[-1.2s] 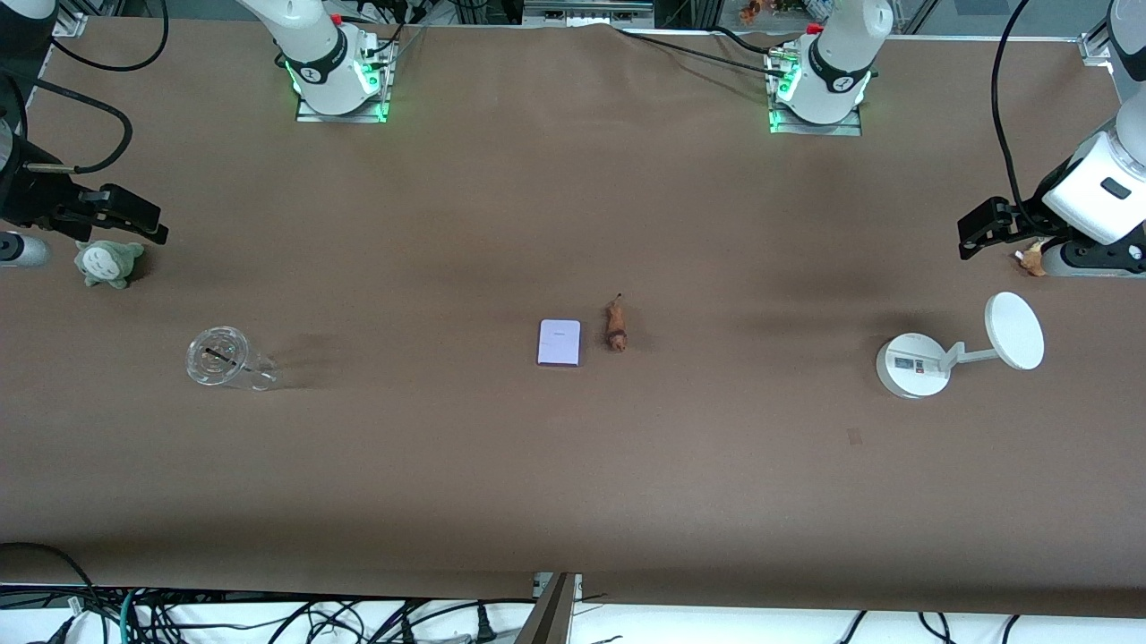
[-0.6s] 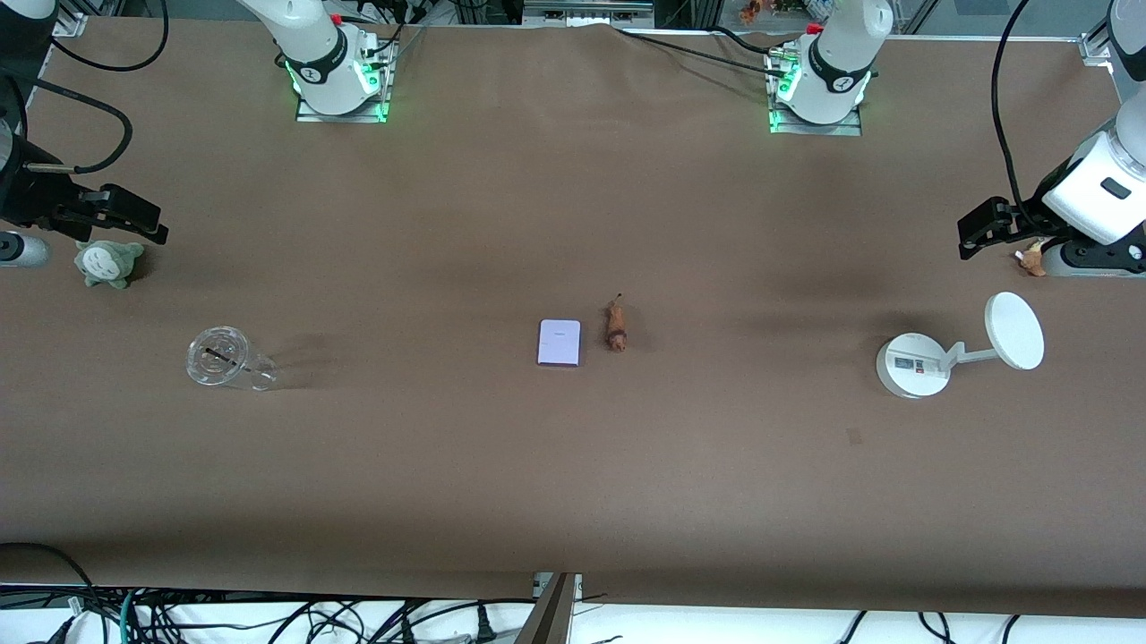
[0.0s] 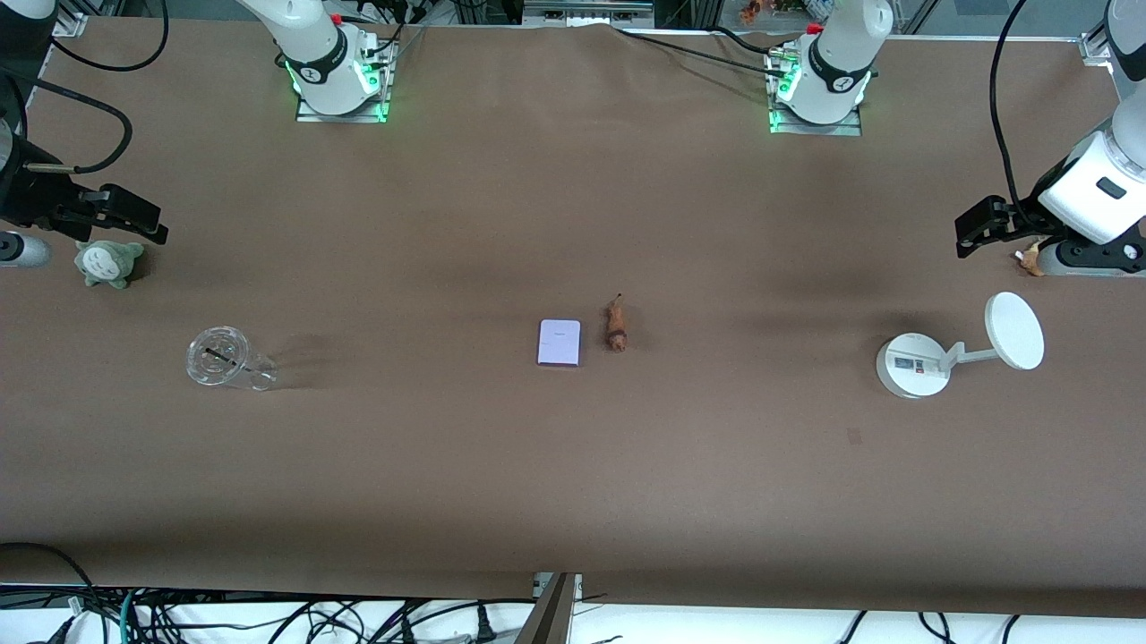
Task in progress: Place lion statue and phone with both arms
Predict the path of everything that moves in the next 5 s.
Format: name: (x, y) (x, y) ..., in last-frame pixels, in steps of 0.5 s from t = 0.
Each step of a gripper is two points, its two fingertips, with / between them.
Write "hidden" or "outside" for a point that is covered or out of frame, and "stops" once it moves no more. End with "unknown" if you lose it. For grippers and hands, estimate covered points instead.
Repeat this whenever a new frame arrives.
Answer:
small brown lion statue: (616, 326) (616, 326) (616, 326) (616, 326) hidden hidden hidden hidden (809, 354) (859, 363) (858, 360)
robot's left gripper: (962, 250)/(1037, 253) (936, 242)/(1006, 246) (817, 268)/(874, 275) (674, 297)/(727, 304) (595, 322)/(642, 327) (590, 325)/(633, 330) (603, 330)/(620, 331) (663, 336)/(682, 336) (809, 356)/(829, 359) (851, 361)/(869, 363) (839, 363)/(865, 368)
robot's right gripper: (93, 236)/(162, 238) (93, 236)/(162, 238) (102, 242)/(170, 244) (117, 253)/(183, 255) (143, 272)/(207, 274) (203, 297)/(267, 296) (318, 343)/(375, 344) (424, 352)/(474, 357) (499, 343)/(547, 347) (530, 332)/(577, 335) (537, 335)/(582, 339)

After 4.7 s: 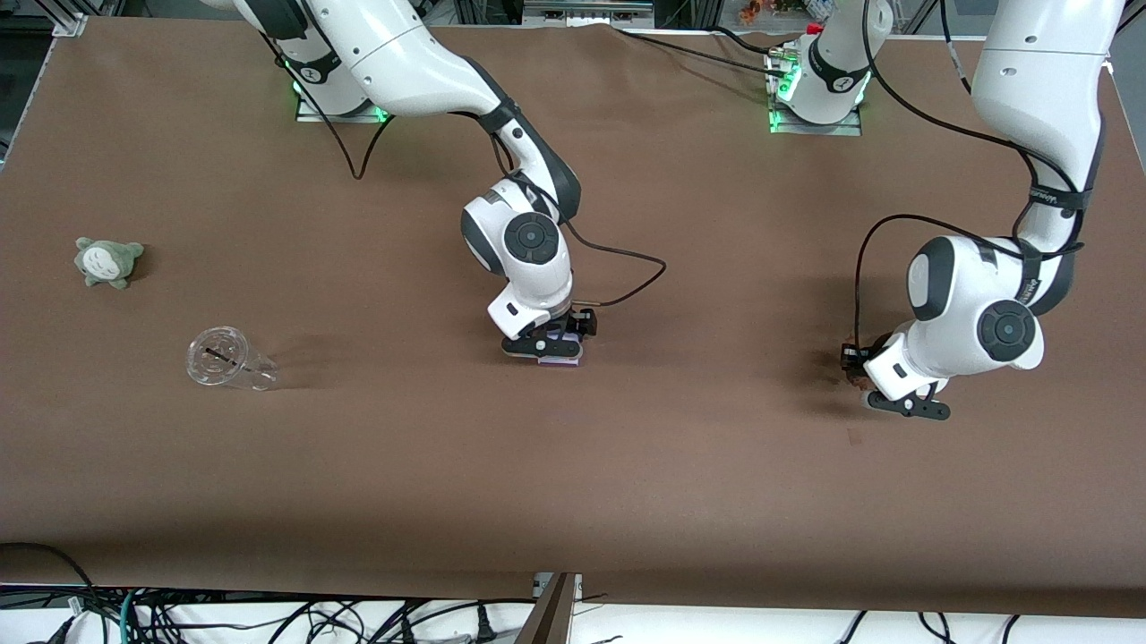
lavender folded phone: (559, 342) (560, 344) (552, 355) (471, 384) (378, 392) (342, 381) (336, 370) stops
robot's left gripper: (845, 364)/(862, 367) (836, 362)/(873, 369) (855, 353)/(907, 364) (932, 333)/(999, 346) (995, 302)/(1072, 309) (990, 270)/(1069, 278) (980, 235)/(1058, 242) stops
robot's right gripper: (533, 334)/(579, 337) (538, 335)/(583, 339) (541, 343)/(580, 345) (454, 377)/(496, 380) (340, 390)/(383, 391) (319, 376)/(361, 376) (314, 364)/(354, 365) (307, 362)/(353, 362) (266, 376)/(322, 373) (167, 350)/(232, 347) (112, 295)/(182, 294)

